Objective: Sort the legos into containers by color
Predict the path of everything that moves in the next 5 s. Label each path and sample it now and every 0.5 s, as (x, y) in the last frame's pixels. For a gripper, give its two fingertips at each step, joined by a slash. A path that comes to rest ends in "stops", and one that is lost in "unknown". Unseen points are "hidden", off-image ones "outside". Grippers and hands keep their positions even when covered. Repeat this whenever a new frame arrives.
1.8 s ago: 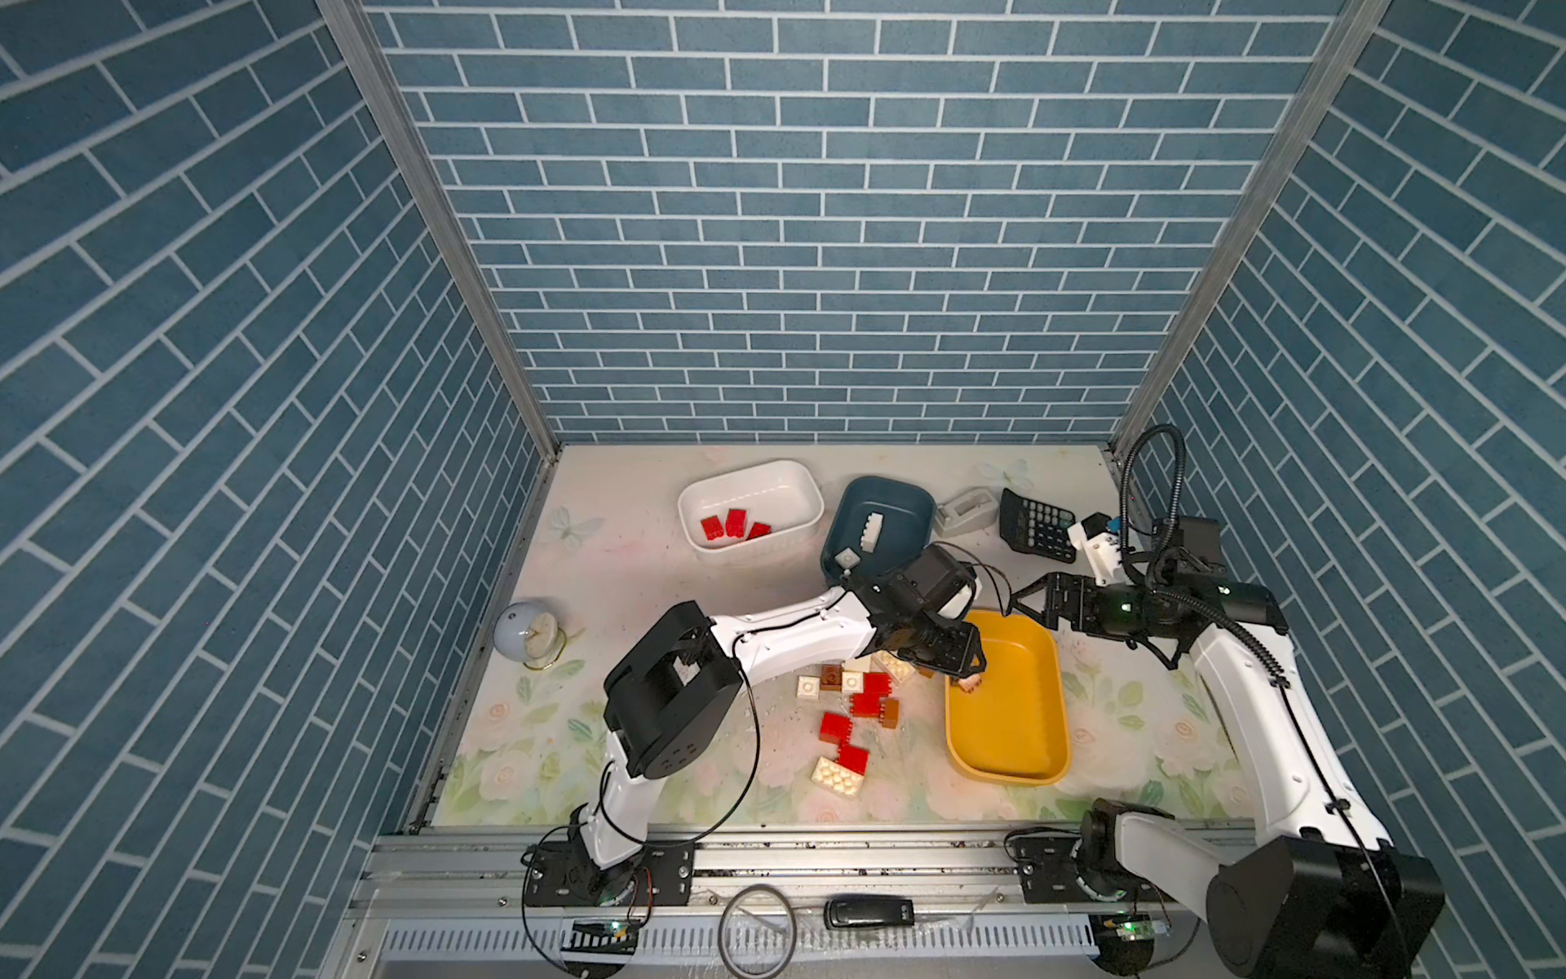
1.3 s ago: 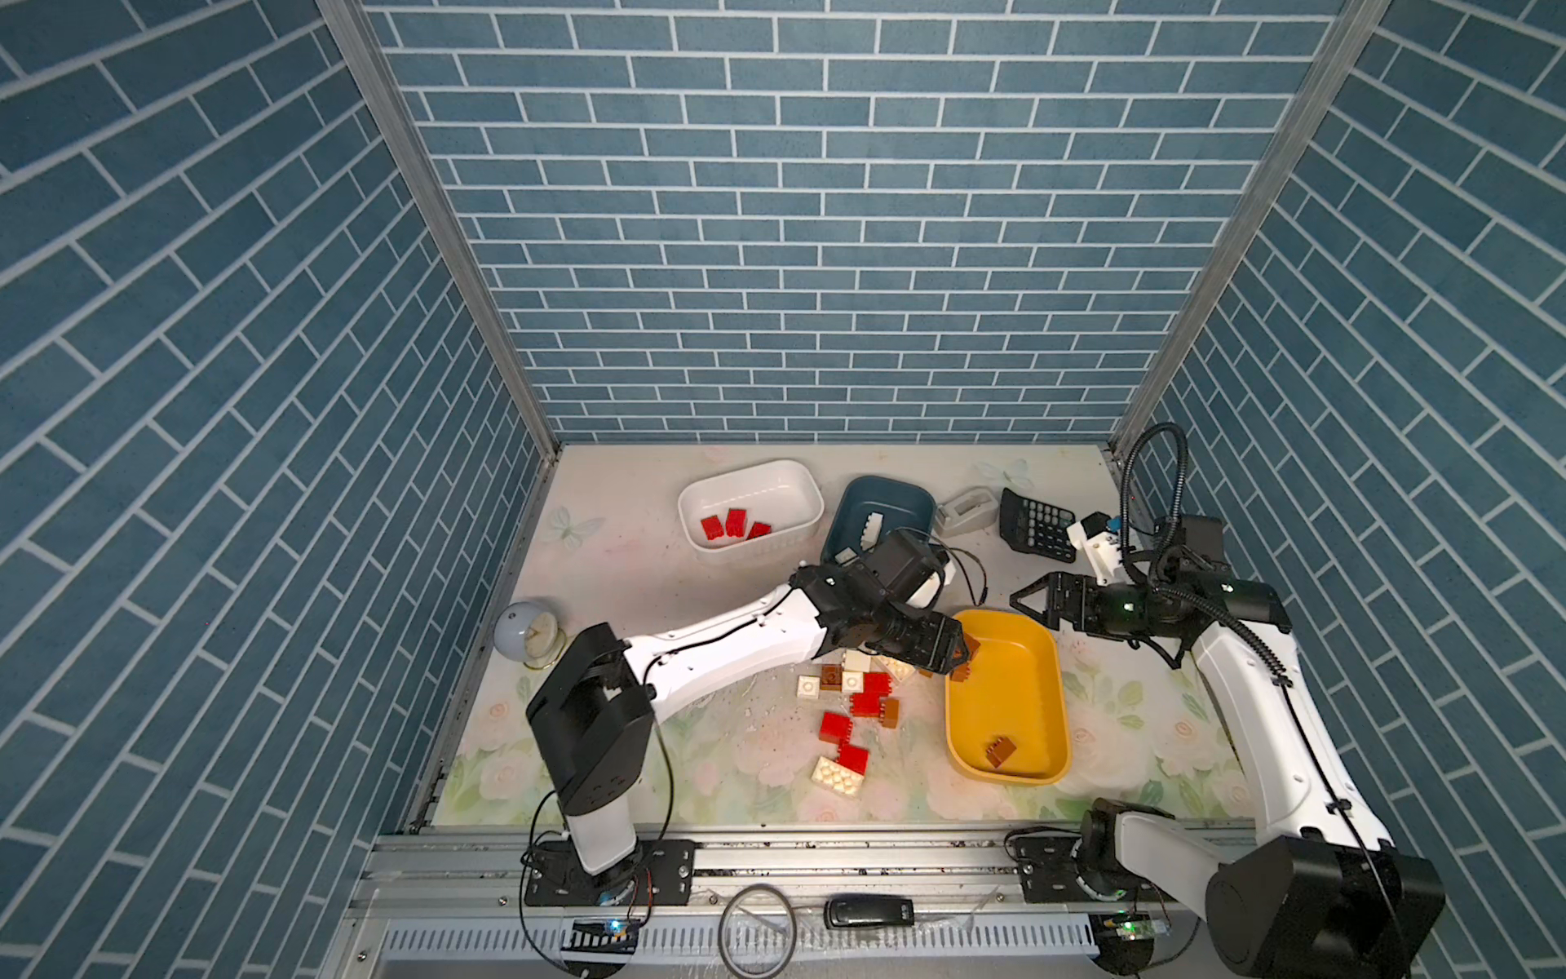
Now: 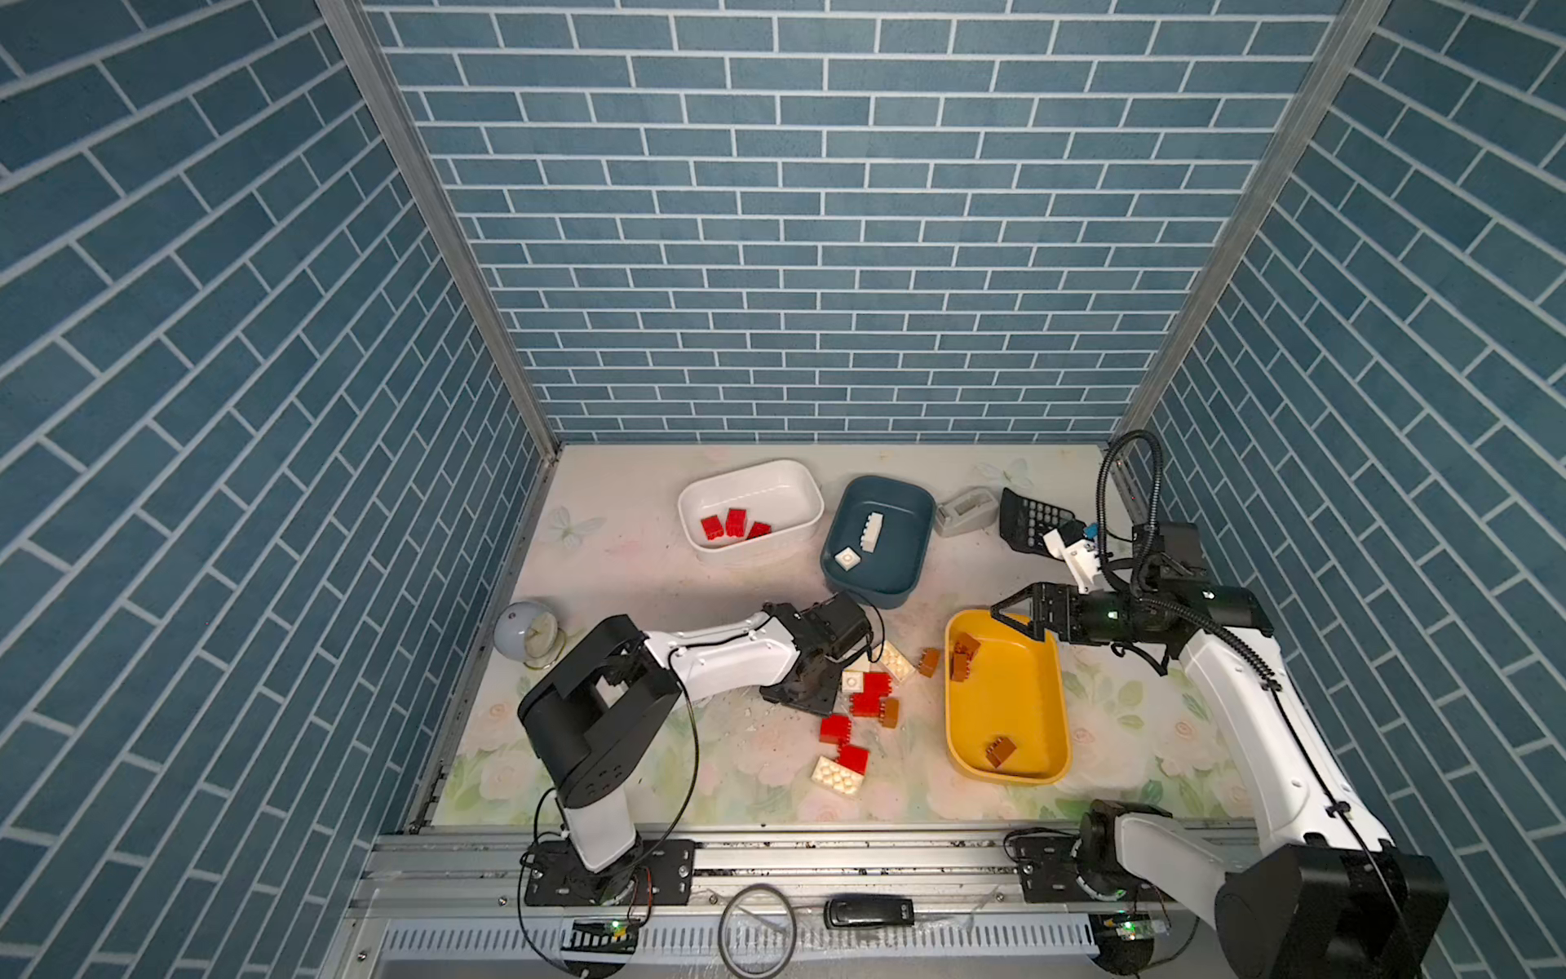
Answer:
robot's left gripper: (788, 693)/(820, 702) (799, 680)/(818, 685) (812, 633)/(832, 638) (841, 557)/(860, 562) (857, 519)/(875, 524) (838, 512)/(875, 522) (810, 574)/(856, 586) (798, 665)/(838, 682) (805, 668)/(835, 685) (816, 654)/(841, 669) (828, 636)/(848, 646)

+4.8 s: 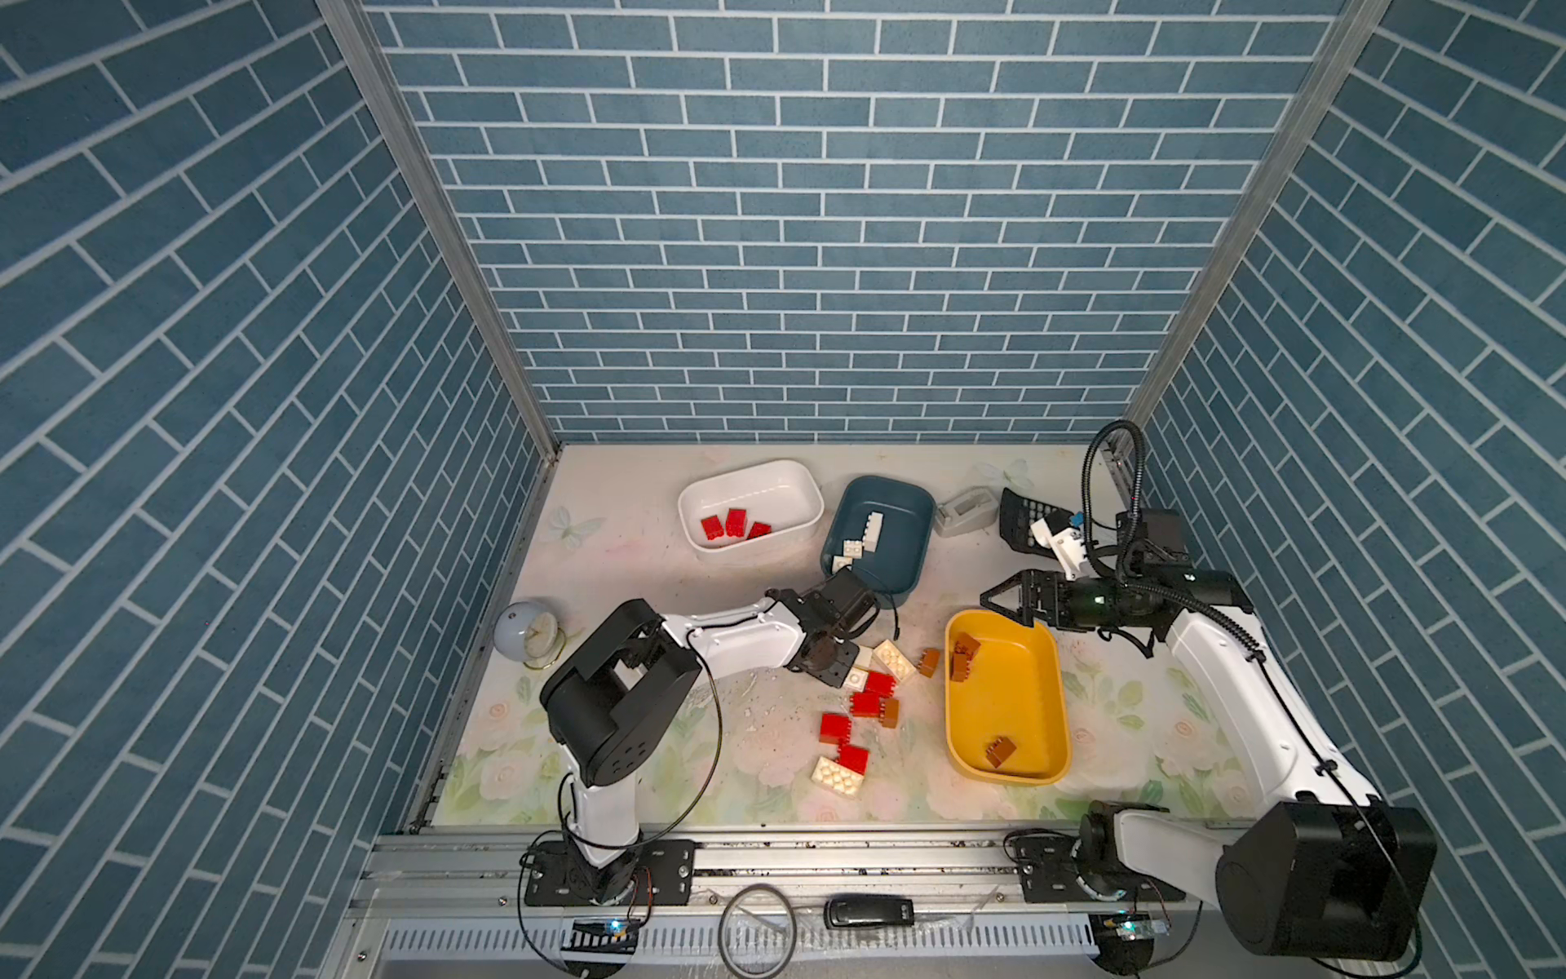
red lego brick: (834, 727) (834, 727) (834, 727) (834, 727) (834, 727) (834, 727) hidden hidden (805, 712) stops
robot's left gripper: (818, 655)/(836, 665) (876, 606)/(897, 614) (950, 643)/(970, 651) (961, 649)/(988, 659) (899, 618)/(941, 635) (818, 670)/(862, 681) (819, 708)/(864, 724) (802, 711)/(846, 729) (779, 688)/(822, 709) (797, 667)/(812, 710) (812, 684)/(813, 725)
robot's right gripper: (982, 600)/(1019, 606) (983, 600)/(1021, 607) (1001, 582)/(1044, 592) (1009, 579)/(1053, 589) (1000, 581)/(1040, 590) (968, 602)/(1006, 606) (958, 609)/(995, 611) stops

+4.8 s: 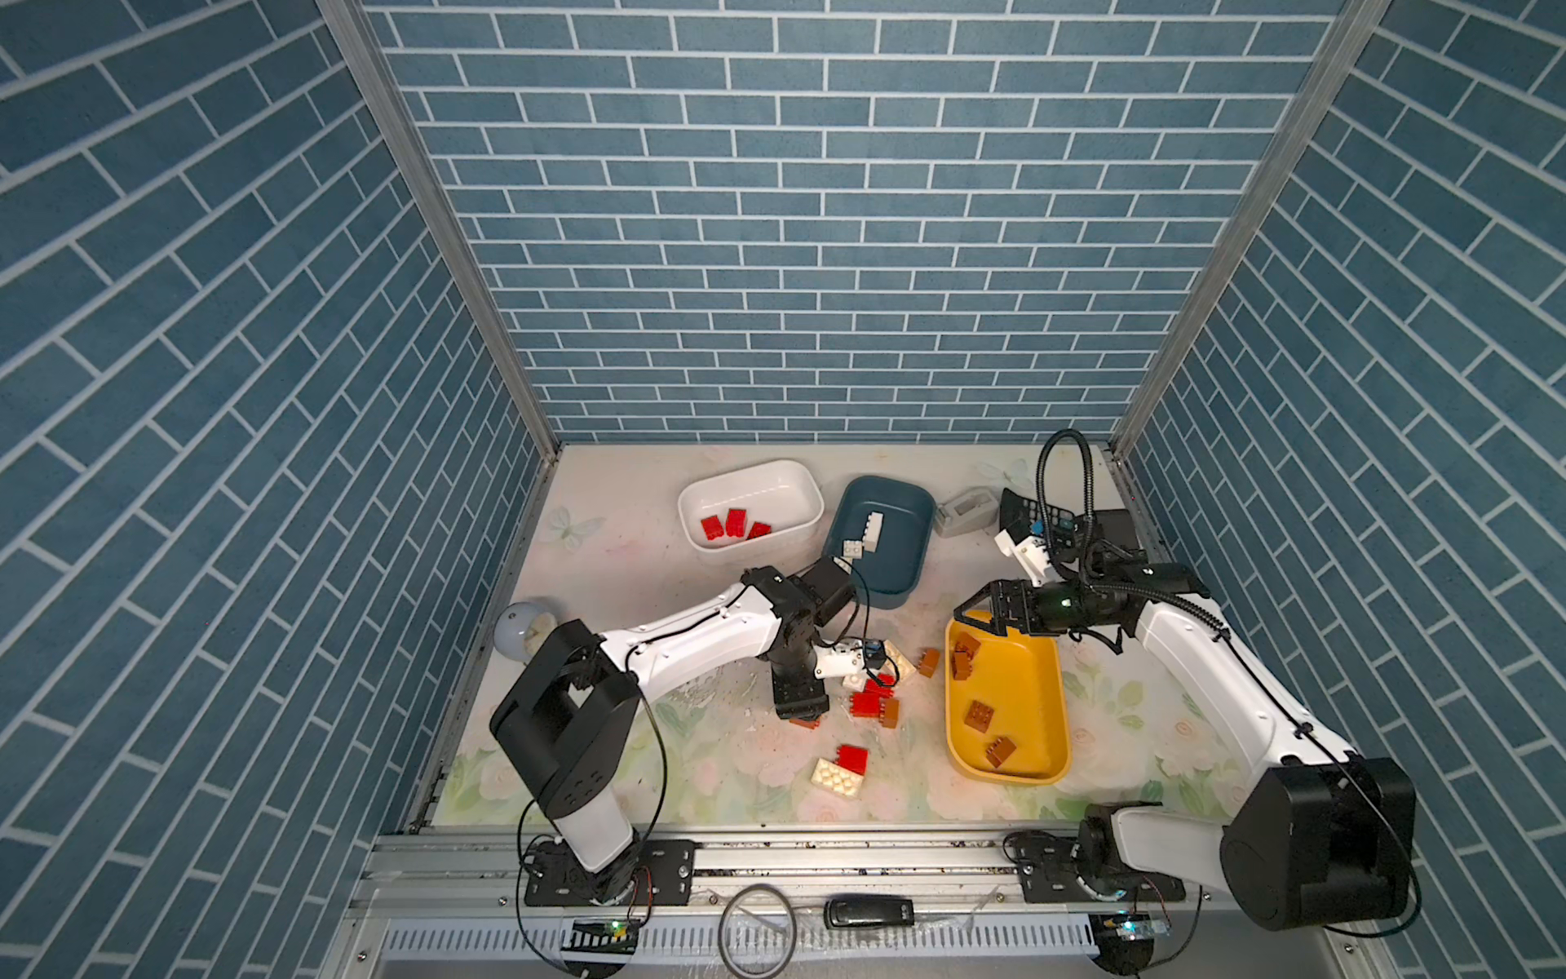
red lego brick: (805, 712) hidden hidden hidden hidden hidden hidden (761, 516) stops
robot's left gripper: (808, 678)/(812, 720) (810, 693)/(811, 731) (807, 706)/(808, 726) (782, 595)/(793, 612) (741, 521)/(757, 529) (743, 513)/(762, 517) (734, 521)/(775, 528) (791, 634)/(823, 664) (810, 726)/(818, 773) (823, 755)/(817, 800) (835, 764)/(828, 797)

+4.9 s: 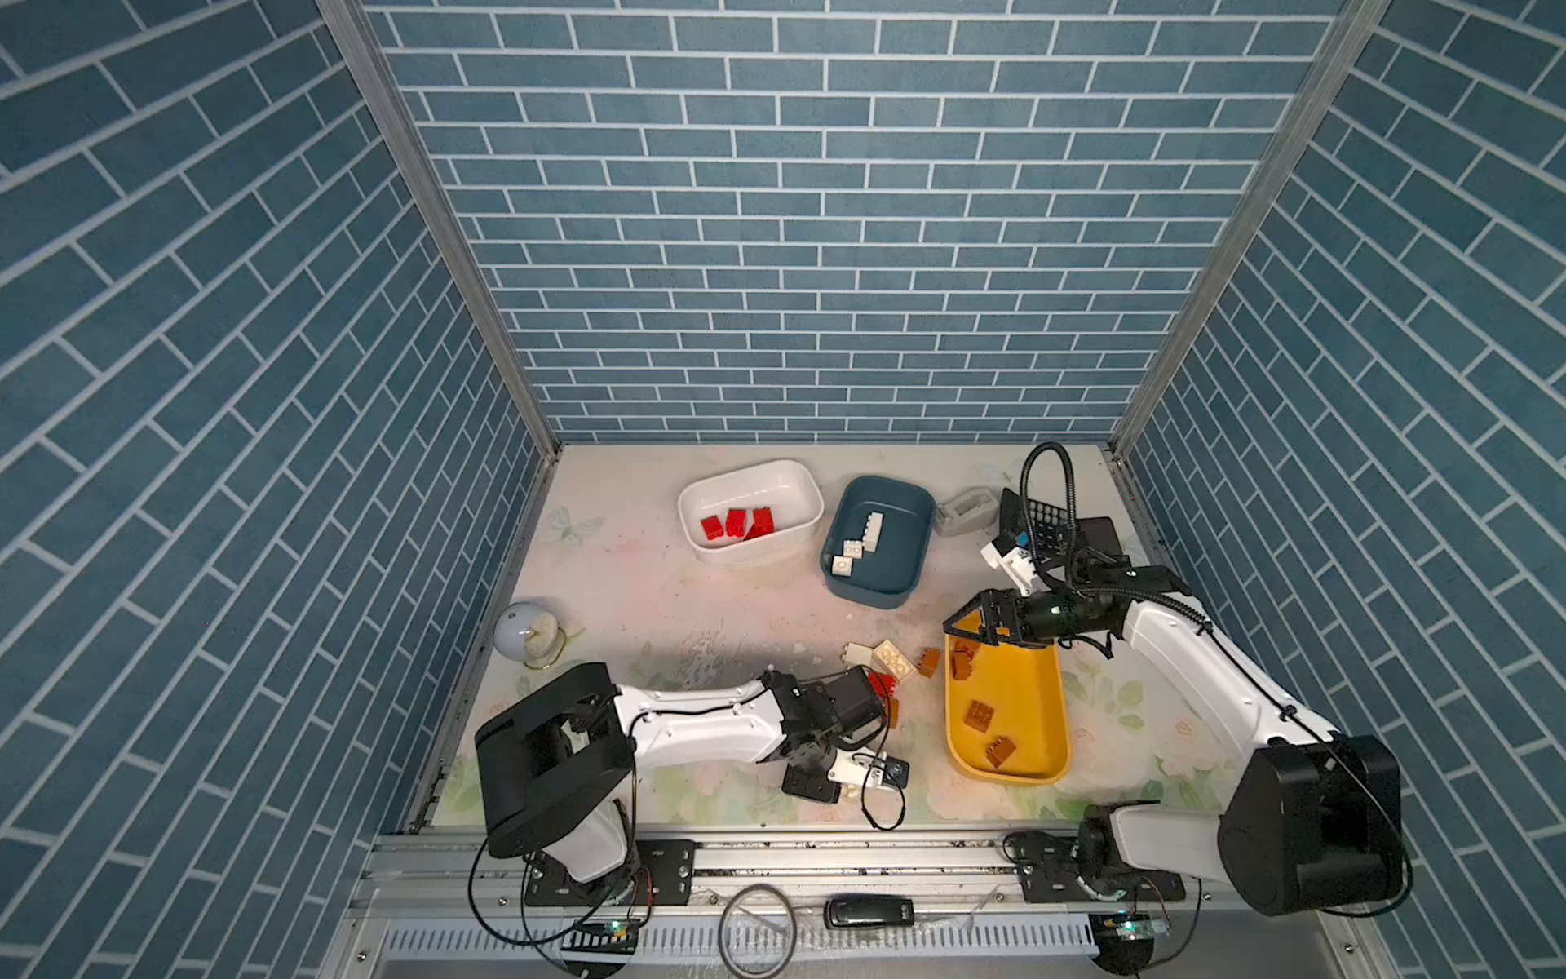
robot's left gripper: (836, 762)/(828, 795) (842, 769)/(835, 797) (843, 773)/(837, 796) (847, 696)/(846, 720) (858, 574)/(864, 593) (866, 552)/(875, 574) (847, 565)/(863, 595) (855, 688)/(871, 727) (856, 735)/(873, 777) (858, 750)/(866, 770) (840, 650)/(850, 669)
robot's right gripper: (945, 628)/(979, 632) (944, 629)/(978, 634) (943, 631)/(976, 635) (942, 613)/(975, 616) (944, 597)/(977, 597) (946, 590)/(980, 591) (947, 591)/(980, 592) (946, 608)/(979, 610) stops

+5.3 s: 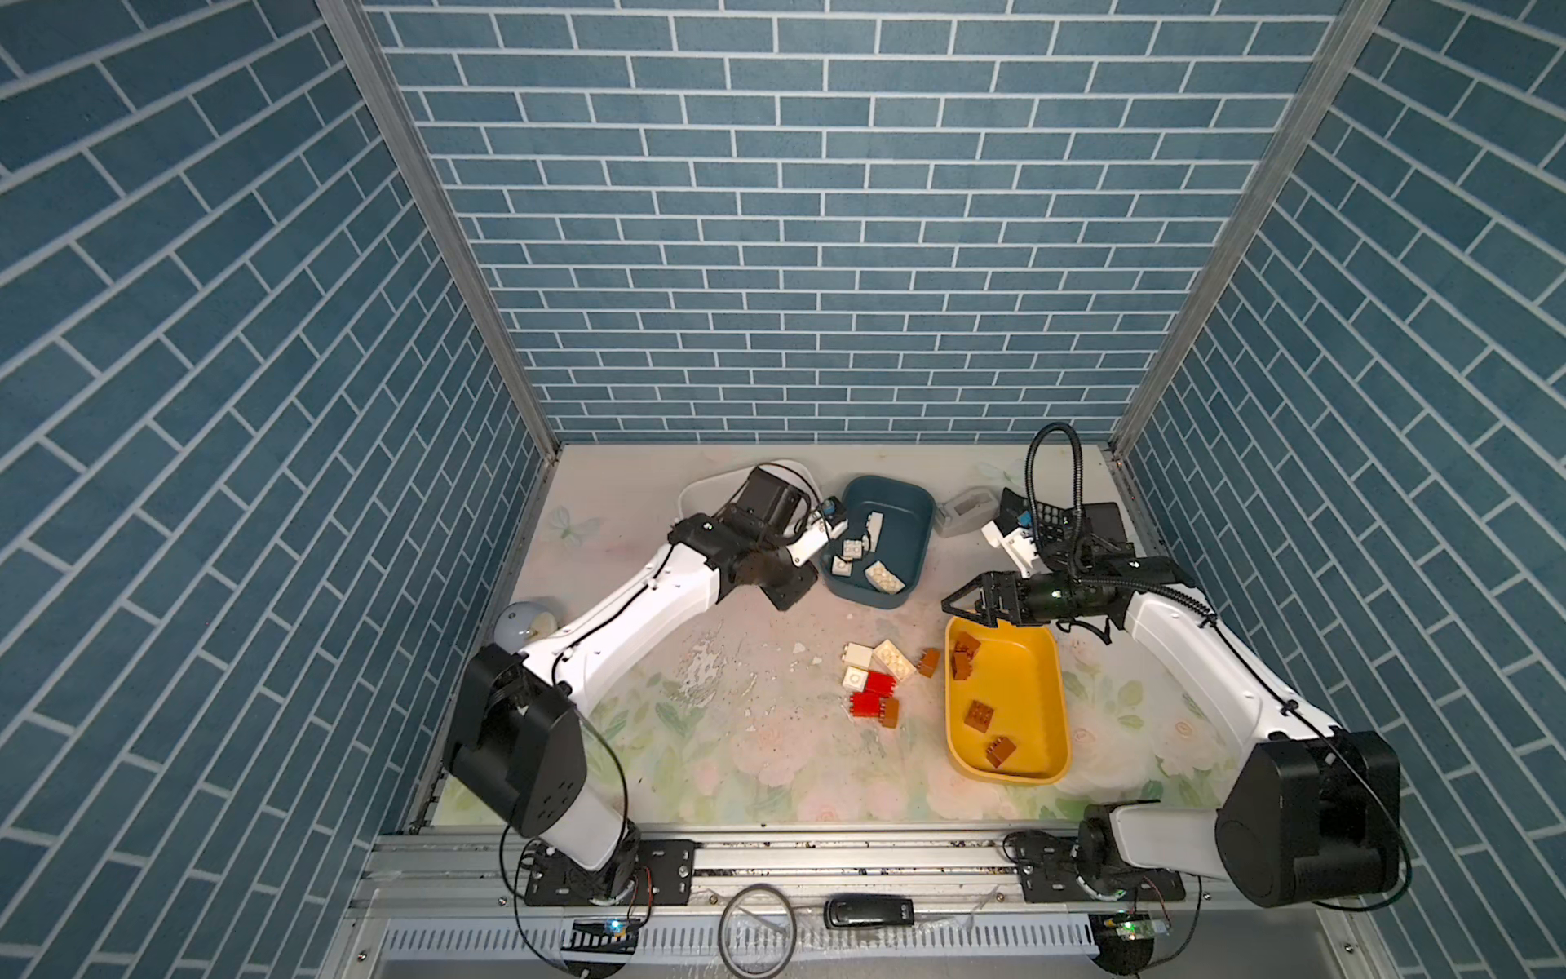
small white lego brick: (856, 656) (856, 656) (856, 656) (856, 656) (856, 656) (856, 656) (856, 656) (856, 656) hidden (869, 600) hidden
robot's left gripper: (798, 567)/(811, 583) (749, 502)/(764, 512) (719, 480)/(735, 489) (716, 481)/(742, 495) (706, 511)/(752, 528) (708, 584)/(758, 590) stops
robot's right gripper: (944, 606)/(975, 607) (934, 593)/(965, 595) (930, 587)/(961, 589) (925, 589)/(955, 591) (891, 605)/(922, 600) (861, 655)/(888, 629) (856, 661)/(871, 630) (857, 661)/(867, 635) (857, 668)/(864, 644) (858, 649)/(864, 632) (905, 581)/(916, 566)

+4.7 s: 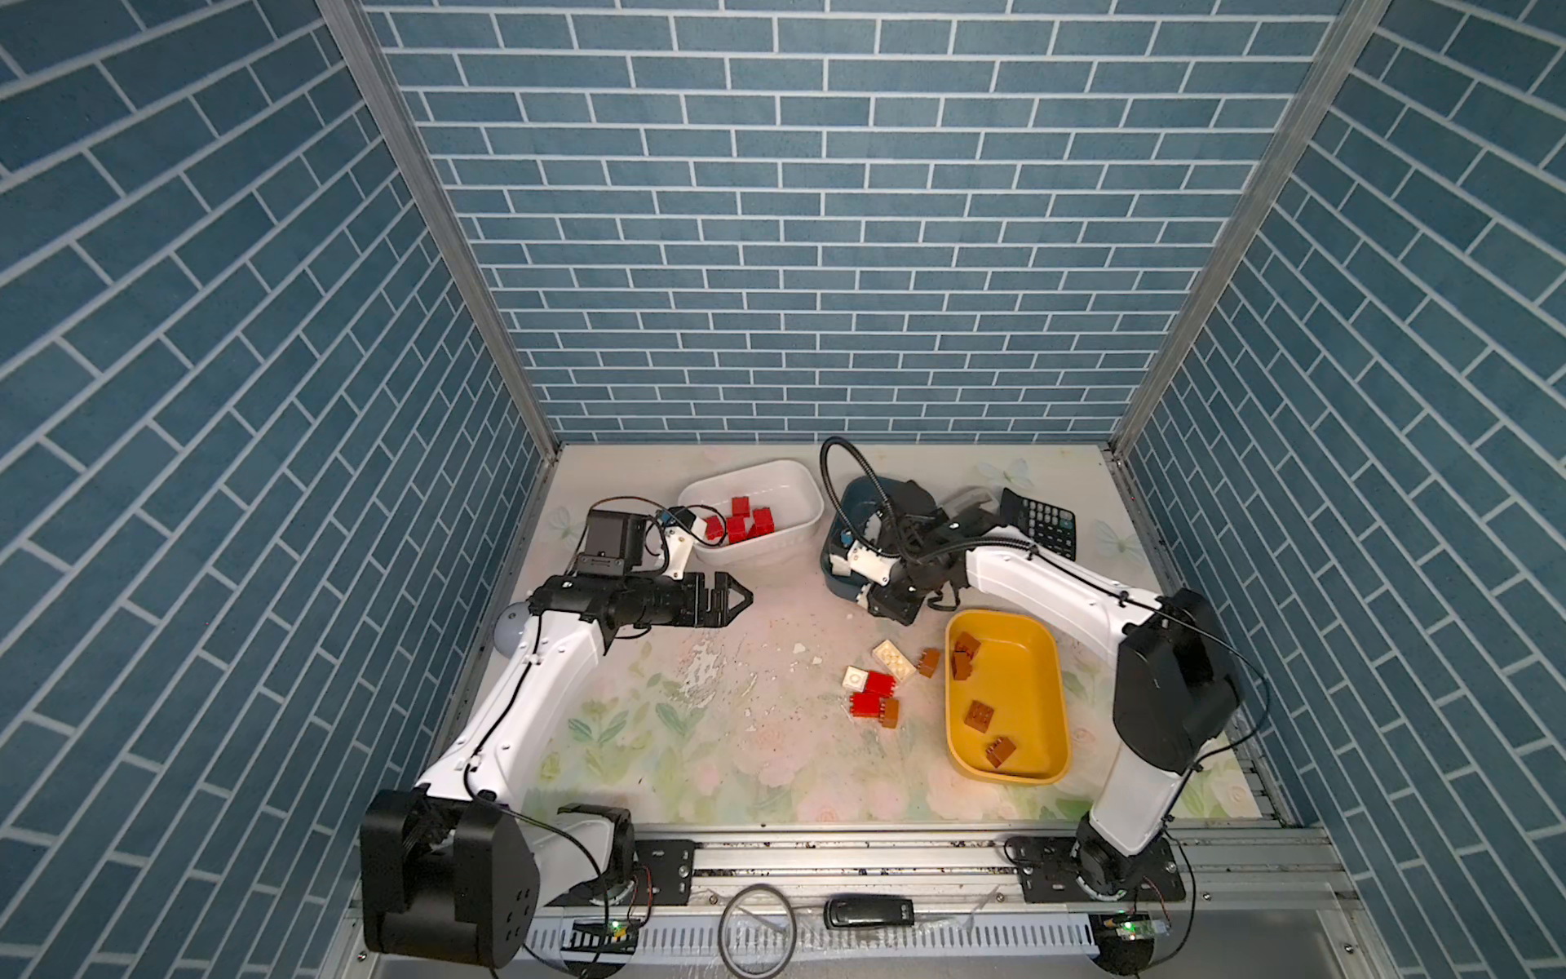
small white lego brick: (869, 600) hidden hidden hidden hidden hidden (896, 556) hidden (896, 556) (896, 556) hidden
robot's right gripper: (873, 611)/(882, 595) (906, 570)/(918, 556) (886, 550)/(896, 537) (885, 571)/(904, 549) (853, 651)/(869, 620) (850, 694)/(863, 664) (854, 684)/(861, 667) (869, 607)/(879, 591) (902, 540)/(914, 527) (886, 542)/(907, 519) (887, 609)/(904, 583)

